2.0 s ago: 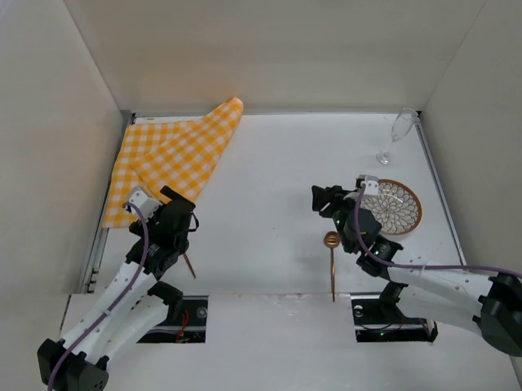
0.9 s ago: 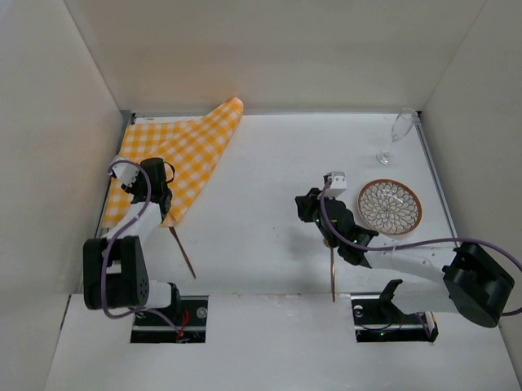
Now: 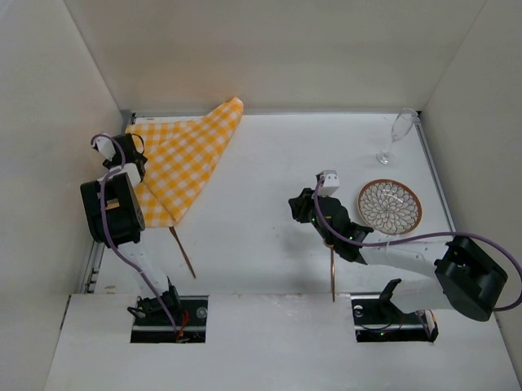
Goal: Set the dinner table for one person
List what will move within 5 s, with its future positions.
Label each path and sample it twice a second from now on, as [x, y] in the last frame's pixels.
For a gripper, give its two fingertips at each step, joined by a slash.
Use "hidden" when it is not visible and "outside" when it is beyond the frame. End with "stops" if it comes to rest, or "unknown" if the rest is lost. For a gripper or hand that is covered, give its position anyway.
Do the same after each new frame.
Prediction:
yellow checkered cloth: [169, 162] [169, 162] [171, 162] [179, 163] [206, 167] [214, 169] [214, 169] [214, 169] [227, 163] [242, 160] [259, 164]
robot's left gripper: [129, 172]/[137, 162] [134, 173]/[139, 167] [146, 158]/[147, 157] [214, 129]/[216, 128] [291, 172]/[294, 172] [233, 176]/[250, 170] [163, 223]/[172, 205] [153, 239]/[159, 219] [158, 219]/[159, 216] [181, 186]/[183, 184] [201, 180]/[202, 178]
robot's right gripper: [290, 199]/[295, 199] [288, 200]/[293, 200] [288, 201]/[292, 201] [293, 196]/[297, 196] [322, 185]/[326, 187] [301, 191]/[315, 197] [300, 199]/[310, 205] [302, 197]/[303, 198] [309, 192]/[309, 192] [326, 193]/[326, 193] [341, 207]/[341, 207]

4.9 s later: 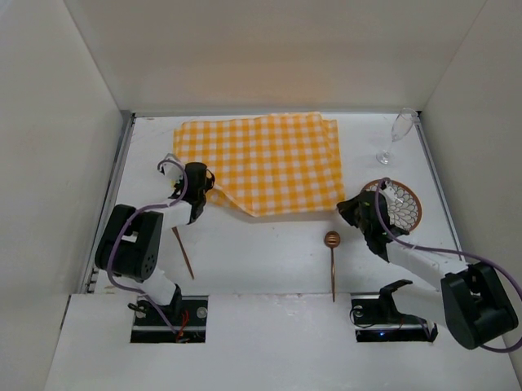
flower-patterned plate: [390, 207] [390, 207] [390, 207] [390, 207] [390, 207] [390, 207] [390, 207] [390, 207] [387, 202] [390, 206] [332, 197]
robot's left gripper: [202, 178]/[204, 176] [188, 203]/[189, 201] [187, 217]/[189, 214] [193, 216]/[196, 213] [182, 214]/[193, 203] [213, 205]/[217, 203] [230, 205]/[243, 202] [229, 205]/[242, 202] [229, 207]/[242, 203] [226, 206]/[239, 202] [216, 204]/[228, 199]
robot's right gripper: [339, 204]/[339, 204] [341, 213]/[341, 213] [347, 217]/[348, 218] [343, 214]/[351, 220] [344, 212]/[351, 218] [367, 197]/[376, 206] [409, 218]/[415, 232] [397, 228]/[403, 239] [397, 224]/[398, 227] [404, 225]/[405, 226] [351, 206]/[352, 207]

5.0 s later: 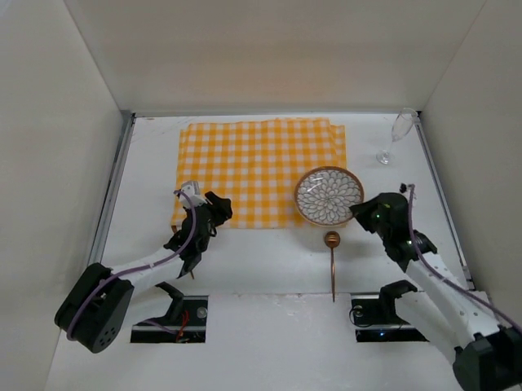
flower-patterned plate: [329, 196] [295, 182] [260, 168] [252, 169] stops
robot's right gripper: [351, 206]/[352, 207] [298, 163]/[298, 164] [278, 168]/[278, 168] [274, 174]/[275, 175] [275, 176]/[276, 177] [278, 165]/[288, 173] [355, 123]/[355, 123] [425, 110]/[432, 114] [421, 111]/[428, 116] [416, 117]/[422, 121] [414, 116]/[420, 121]

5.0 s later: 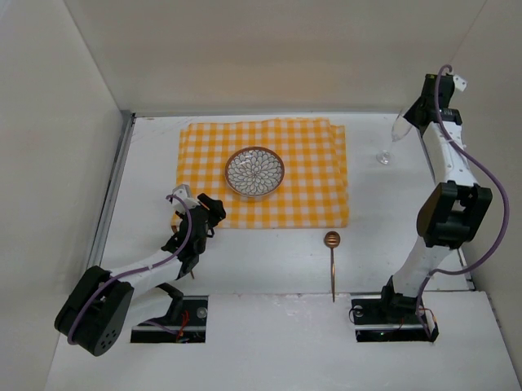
clear champagne glass: [396, 135] [395, 137] [396, 138] [380, 130] [334, 104] [321, 111] [319, 115] stops
robot's right gripper: [414, 117]/[420, 121] [416, 119]/[416, 119] [417, 122]/[417, 122] [409, 112]/[409, 112] [353, 87]/[353, 87] [333, 91]/[333, 91] [331, 96]/[331, 96] [328, 99]/[330, 99] [324, 96]/[334, 98] [332, 85]/[343, 87] [335, 152]/[335, 152]

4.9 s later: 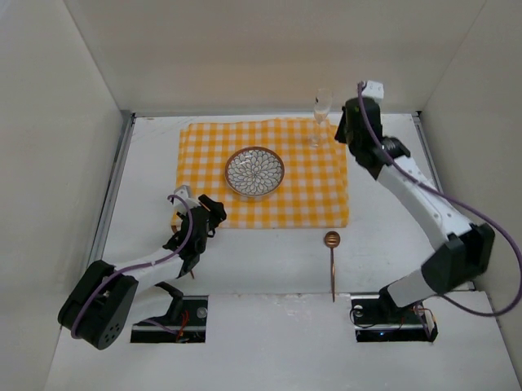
copper spoon: [332, 262] [332, 262] [332, 262] [332, 262] [332, 262] [328, 248] [320, 203] [314, 169] [312, 173] stops
robot's right gripper: [343, 126]/[344, 126] [329, 245]/[337, 245] [333, 265]/[338, 266] [330, 266]/[333, 266] [332, 266]/[335, 267] [331, 262]/[332, 262] [320, 202]/[321, 202] [316, 171]/[316, 171] [312, 175]/[312, 175] [312, 175]/[315, 175] [314, 167]/[322, 167]

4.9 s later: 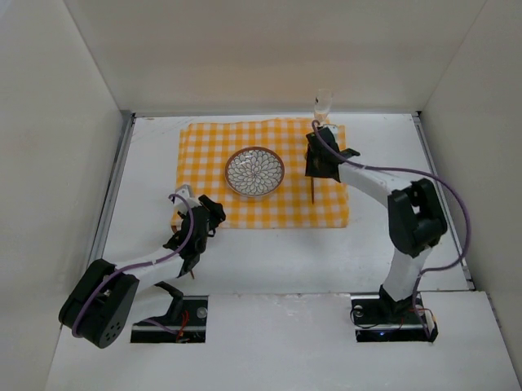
copper fork: [181, 246] [181, 246] [181, 246] [181, 246] [182, 246] [182, 246] [182, 244] [185, 237] [201, 202] [218, 175] [213, 169]
robot's left gripper: [208, 210]/[219, 204] [198, 203]/[204, 200] [176, 243]/[183, 238] [178, 255]/[186, 250] [183, 258]/[189, 252] [186, 259]/[191, 255] [187, 255]/[191, 253] [188, 251]/[191, 249] [207, 206]/[211, 206] [218, 183]/[221, 183] [210, 179]/[213, 179]
robot's right gripper: [311, 171]/[321, 172] [304, 201]/[305, 201] [297, 204]/[299, 204] [295, 206]/[298, 206] [295, 206]/[297, 206] [296, 205]/[299, 205] [299, 204]/[302, 204] [301, 202]/[304, 203] [304, 201]/[310, 202] [324, 190]/[339, 198] [324, 192]/[338, 200]

